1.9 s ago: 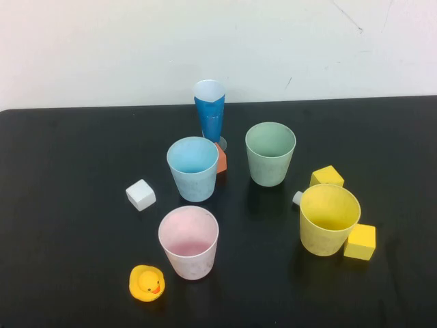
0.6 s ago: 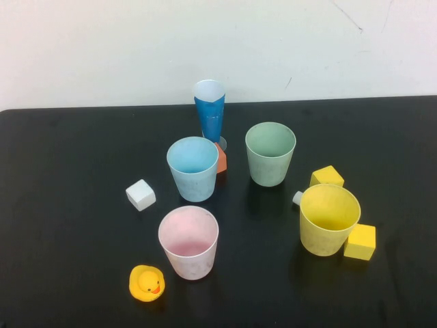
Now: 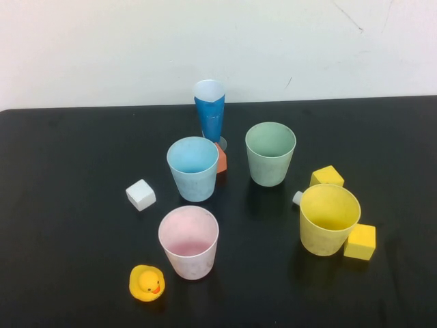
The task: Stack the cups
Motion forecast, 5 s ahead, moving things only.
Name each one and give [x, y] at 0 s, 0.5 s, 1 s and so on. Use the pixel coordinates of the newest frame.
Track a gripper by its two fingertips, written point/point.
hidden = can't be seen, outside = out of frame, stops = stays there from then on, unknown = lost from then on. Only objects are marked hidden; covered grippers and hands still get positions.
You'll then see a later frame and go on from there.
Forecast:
pink cup: [189, 242] [189, 242] [189, 242] [189, 242] [188, 243] [184, 244] [187, 246] [185, 244] [183, 229] [180, 176] [184, 151]
robot's left gripper: outside outside [66, 243]/[66, 243] [146, 208]/[156, 212] [161, 231]/[175, 239] [188, 130]/[188, 130] [168, 186]/[188, 200] [171, 226]/[178, 231] [172, 219]/[173, 219] [161, 121]/[162, 121] [164, 133]/[172, 138]

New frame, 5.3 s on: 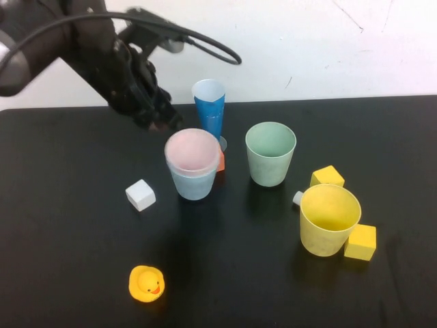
green cup: [270, 154] [270, 154] [270, 154] [270, 154] [270, 154] [270, 154] [267, 152] [262, 149] [252, 117] [219, 119] [189, 140]
yellow cup: [328, 219] [328, 219] [328, 219] [330, 218] [316, 134] [291, 108] [278, 131] [271, 137] [262, 108] [226, 111] [193, 133]
green and white glue stick: [320, 209] [320, 209] [320, 209] [320, 209] [321, 204] [322, 208] [322, 217] [322, 228] [322, 234] stops
robot's left gripper: [157, 119]/[169, 127] outside outside [8, 241]/[8, 242] [30, 251]/[30, 251] [29, 241]/[29, 241] stops
robot's right gripper: outside outside [369, 204]/[372, 194] [329, 207]/[336, 189] [314, 124]/[315, 122] [290, 96]/[291, 94] [275, 119]/[282, 105] [270, 138]/[279, 126] [265, 108]/[266, 106] [195, 92]/[196, 89] [193, 118]/[194, 112]

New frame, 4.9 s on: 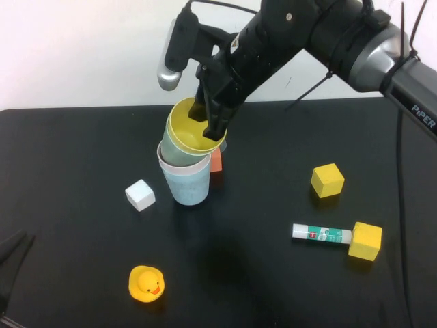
green cup: [189, 136] [188, 158] [179, 158] [183, 158] stops
yellow cup: [194, 129] [188, 149] [176, 149] [182, 150] stops
robot's left gripper: [29, 239]/[29, 239] [29, 239]/[29, 239] [4, 241]/[4, 241] [3, 242]/[3, 242] [12, 260]/[12, 261] [13, 265]/[13, 265] outside outside stops
robot's right gripper: [193, 116]/[194, 114] [190, 84]/[197, 64] outside outside outside outside outside outside outside outside outside

